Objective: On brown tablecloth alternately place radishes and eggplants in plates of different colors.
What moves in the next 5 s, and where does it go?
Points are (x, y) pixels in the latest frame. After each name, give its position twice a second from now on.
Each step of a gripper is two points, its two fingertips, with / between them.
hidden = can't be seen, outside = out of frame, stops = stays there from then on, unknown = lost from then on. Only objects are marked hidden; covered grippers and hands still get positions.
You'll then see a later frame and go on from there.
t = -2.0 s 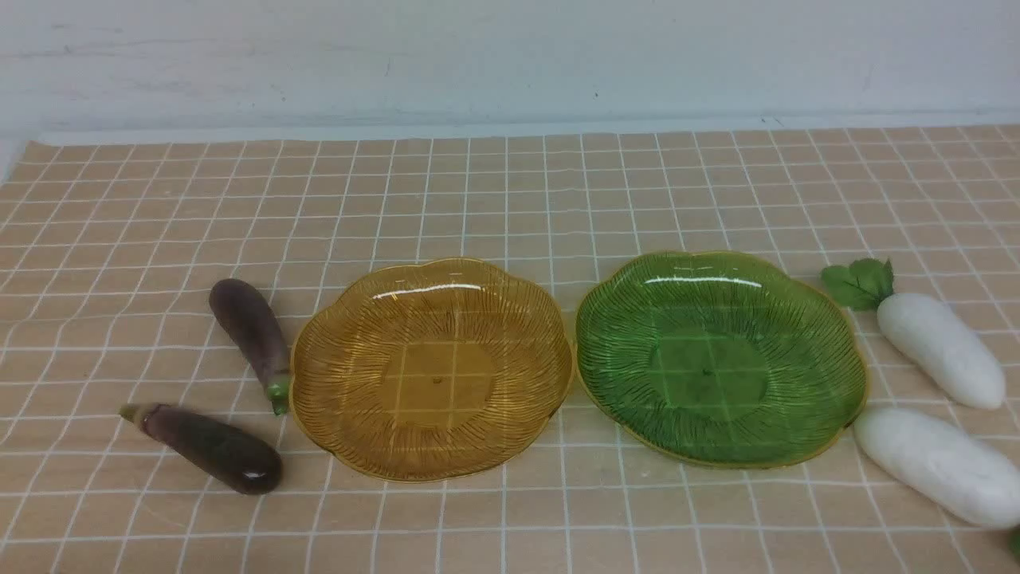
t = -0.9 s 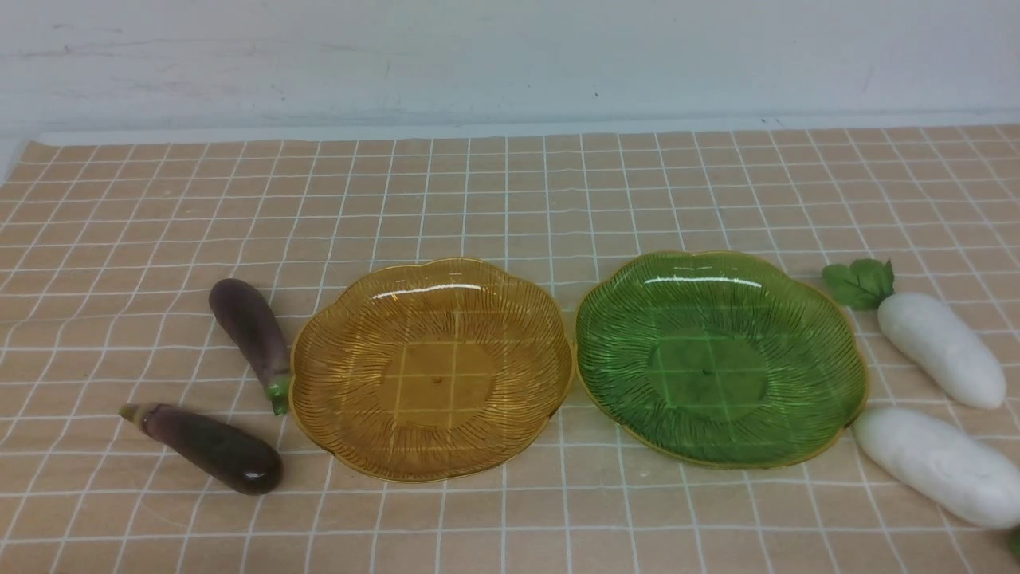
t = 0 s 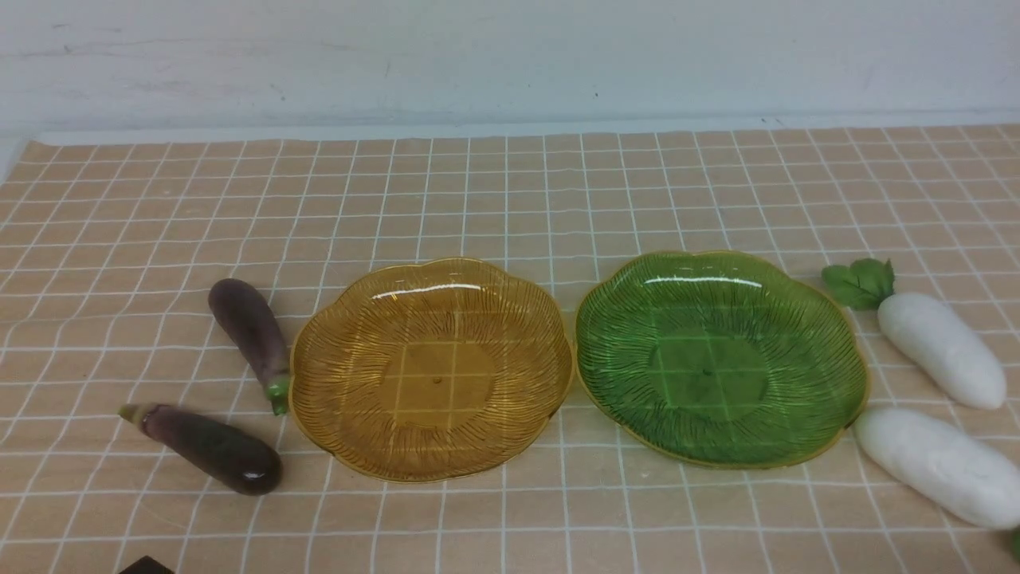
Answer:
white radish with green leaves: (945, 469) (945, 469) (945, 469) (949, 465) (959, 405) (807, 303) (754, 293) (737, 309) (719, 325) stops
white radish with green leaves: (929, 340) (929, 340) (929, 340) (929, 340) (929, 340) (929, 340) (929, 340) (929, 340) (929, 340) (933, 339) (871, 313)
robot's left gripper: outside outside outside (132, 569)/(178, 561) (131, 568)/(178, 560) (131, 568)/(178, 560) outside/(178, 572) outside outside outside outside
robot's right gripper: outside outside (1005, 478)/outside (934, 494)/(1010, 468) (949, 443)/(1017, 425) (764, 323)/(821, 314) (737, 337)/(800, 323) (921, 286)/(929, 284) (946, 281)/(979, 277) (894, 339)/(971, 329) (911, 309)/(970, 307)

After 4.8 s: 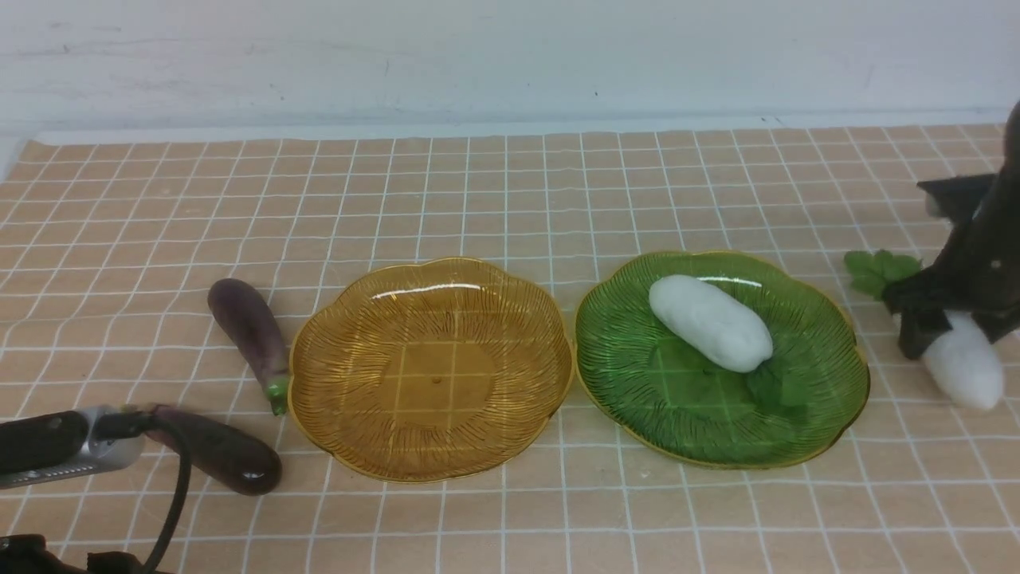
white radish with green leaves: (943, 336) (762, 278) (658, 360) (660, 381) stops
dark purple eggplant: (210, 448) (210, 448) (210, 448) (210, 448) (216, 440) (185, 426) (288, 332) (371, 326) (440, 346) (496, 362) (496, 362)
purple eggplant with green stem: (252, 336) (252, 336) (252, 336) (252, 336) (252, 336) (252, 336) (252, 336) (253, 336) (254, 336) (272, 337) (358, 341)
robot's left gripper: outside outside outside (73, 488)/(155, 455) (190, 462)/(243, 419) (216, 335)/(252, 324) (306, 318)/(373, 307) (194, 267)/(253, 246) (231, 330)/(283, 308) (234, 292)/(265, 282) (328, 274)/(361, 269)
robot's right gripper: (901, 361)/(958, 353) (734, 262)/(785, 262) (633, 371)/(695, 340) (694, 314)/(766, 283) (736, 332)/(806, 304) (736, 332)/(806, 304) (726, 339)/(796, 311) (726, 339)/(796, 311) (726, 339)/(796, 311) (736, 336)/(803, 308) (834, 330)/(854, 320)

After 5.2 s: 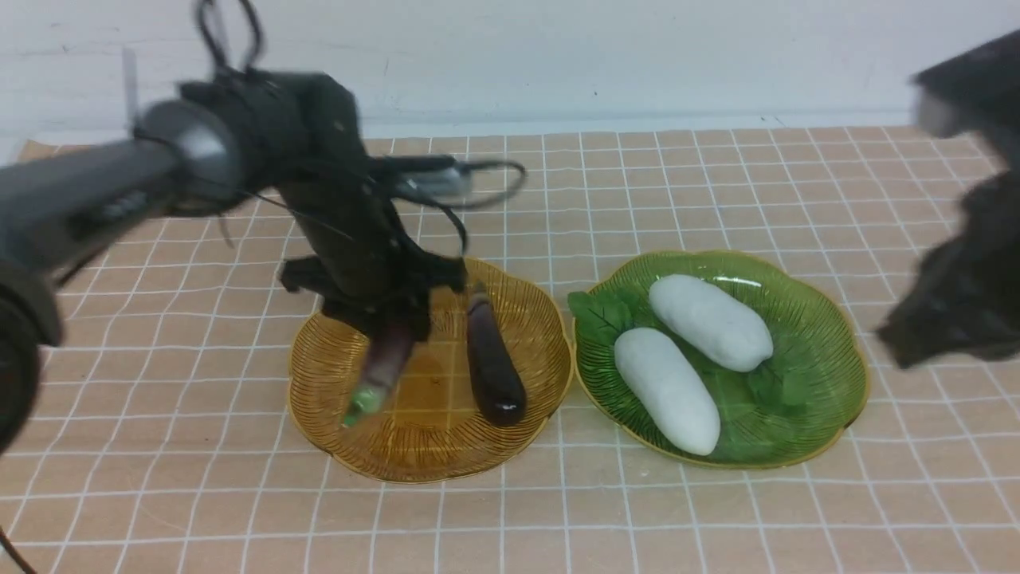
purple eggplant with green stem: (392, 343) (402, 366) (409, 373) stops
robot's left gripper: (386, 327)/(422, 326) (406, 334)/(454, 339) (394, 281)/(395, 281) (348, 173)/(348, 173) (273, 133)/(273, 133) (137, 459)/(137, 459) (171, 513)/(171, 513) (134, 555)/(134, 555) outside stops
robot's right gripper: (895, 330)/(899, 327) outside outside outside outside stops

